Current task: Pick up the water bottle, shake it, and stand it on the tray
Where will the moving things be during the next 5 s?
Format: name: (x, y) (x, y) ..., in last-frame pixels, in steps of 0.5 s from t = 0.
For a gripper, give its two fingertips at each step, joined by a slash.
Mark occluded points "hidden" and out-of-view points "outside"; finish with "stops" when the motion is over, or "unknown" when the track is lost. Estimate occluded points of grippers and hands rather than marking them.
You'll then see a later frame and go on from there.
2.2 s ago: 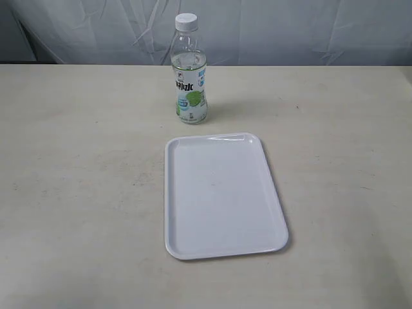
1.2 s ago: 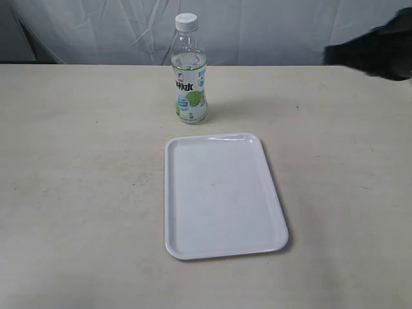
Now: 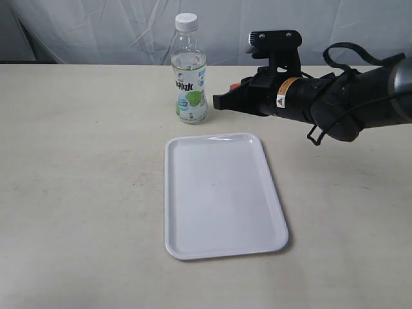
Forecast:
clear water bottle with white cap: (189, 72) (189, 72) (189, 72) (189, 72) (189, 72) (183, 72) (184, 71) (187, 70) (189, 68) (218, 56) (255, 64)
robot's right gripper: (233, 90)/(233, 90) (229, 82)/(229, 82) (214, 88)/(227, 84) (190, 93)/(234, 78) (169, 79)/(211, 63) (153, 78)/(195, 60) (151, 83)/(192, 67) (161, 83)/(189, 72) (175, 82)/(200, 73) (200, 66)/(229, 56) (214, 91)/(250, 80)

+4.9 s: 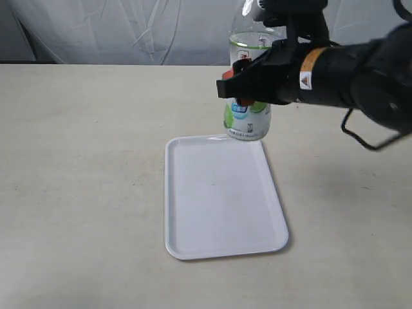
clear water bottle with white cap: (252, 61) (268, 77) (322, 64) (292, 62) (294, 101) (314, 78) (340, 59) (368, 79) (327, 89) (328, 94) (346, 112)
robot's right gripper: (222, 81)/(257, 73) (235, 101)/(272, 90) (274, 110)/(316, 95) (297, 87)/(346, 75) (268, 62)/(318, 47) (266, 101)/(312, 92) (289, 152)/(334, 137) (302, 135)/(348, 114) (276, 125)/(322, 108) (232, 116)/(277, 94) (276, 131)/(321, 116)

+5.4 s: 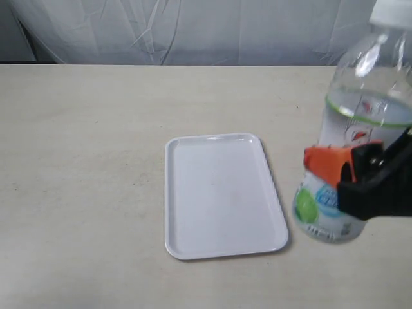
clear water bottle with white cap: (360, 127) (371, 117) (335, 123) (267, 136) (240, 151) (234, 151) (223, 148) (217, 152) (214, 152) (210, 146) (213, 146)
robot's right gripper: (308, 153)/(353, 137) (361, 128)/outside (299, 137)/(344, 120) (226, 162)/(262, 145) (214, 171)/(249, 155) (205, 171)/(237, 149) (202, 152)/(230, 124) (195, 177)/(219, 151) (194, 176)/(218, 152) (195, 171)/(226, 146) (197, 185)/(231, 157)

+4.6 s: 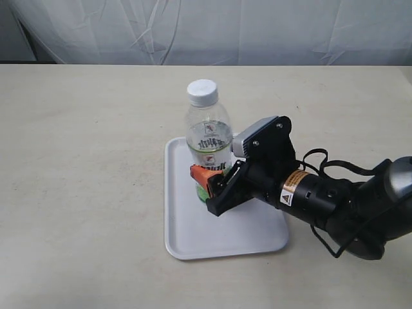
robot's right gripper: (193, 171)/(227, 144) (203, 190)/(237, 163) (279, 174)/(281, 173) (303, 142)/(304, 142) (360, 110)/(360, 109) outside outside stops

